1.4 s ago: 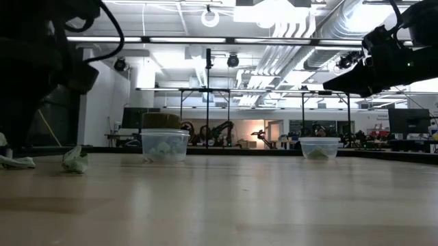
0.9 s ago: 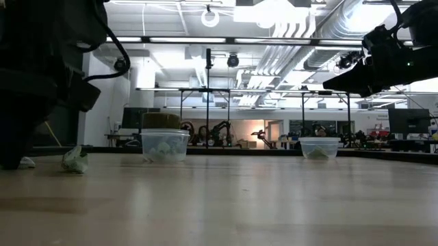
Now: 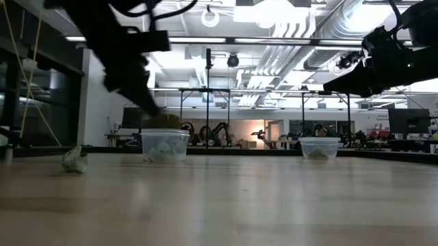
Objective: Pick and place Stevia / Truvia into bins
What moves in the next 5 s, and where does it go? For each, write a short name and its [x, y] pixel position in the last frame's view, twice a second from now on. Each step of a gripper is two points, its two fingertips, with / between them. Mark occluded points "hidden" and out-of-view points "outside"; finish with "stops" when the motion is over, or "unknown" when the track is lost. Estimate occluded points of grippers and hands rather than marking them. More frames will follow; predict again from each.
flattened green-white sweetener wrapper: [157, 118] [161, 128] [164, 139] [166, 148] stops
crumpled green-white sweetener wrapper: [75, 161] [75, 161] [75, 161] [75, 161] [79, 160] [99, 153] [148, 132] [178, 128] [180, 141] stops
robot's left gripper: [158, 112]/[158, 112] [171, 124]/[172, 125] [166, 125]/[160, 122] [104, 136]/[83, 133] [83, 169]/[61, 169] [110, 146]/[108, 146] [166, 119]/[166, 119] [176, 118]/[175, 117] [178, 116]/[176, 113] [204, 109]/[197, 107] [186, 125]/[181, 133]

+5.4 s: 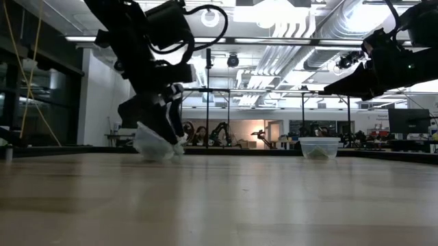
flattened green-white sweetener wrapper: [159, 146] [153, 147] [147, 148] [144, 148] [143, 148] [140, 148] [136, 147] [131, 147] stops
crumpled green-white sweetener wrapper: [177, 145] [169, 143] [162, 142] [159, 142] [156, 142] [152, 143] [145, 144] [142, 146] stops
clear plastic tub of wrappers: [157, 143] [151, 144] [146, 145] [144, 145] [143, 145] [140, 145] [136, 144] stops
robot's left gripper: [183, 133]/[176, 142] [183, 133]/[177, 142] [194, 114]/[188, 119] [180, 130]/[170, 140] [173, 140]/[158, 154] [169, 140]/[158, 150] [164, 142]/[157, 147] [164, 138]/[162, 140] [153, 116]/[152, 117] [145, 117]/[140, 120] [157, 118]/[155, 121]

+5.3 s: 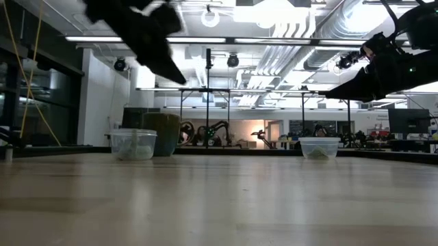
robot's left gripper: [184, 86]/[184, 85] [134, 49]/[132, 47] [109, 48]/[107, 46] [107, 57]/[106, 55] stops
robot's right gripper: [326, 96]/[326, 97] [326, 86]/[325, 87] [331, 80]/[331, 80] [338, 65]/[337, 66] stops

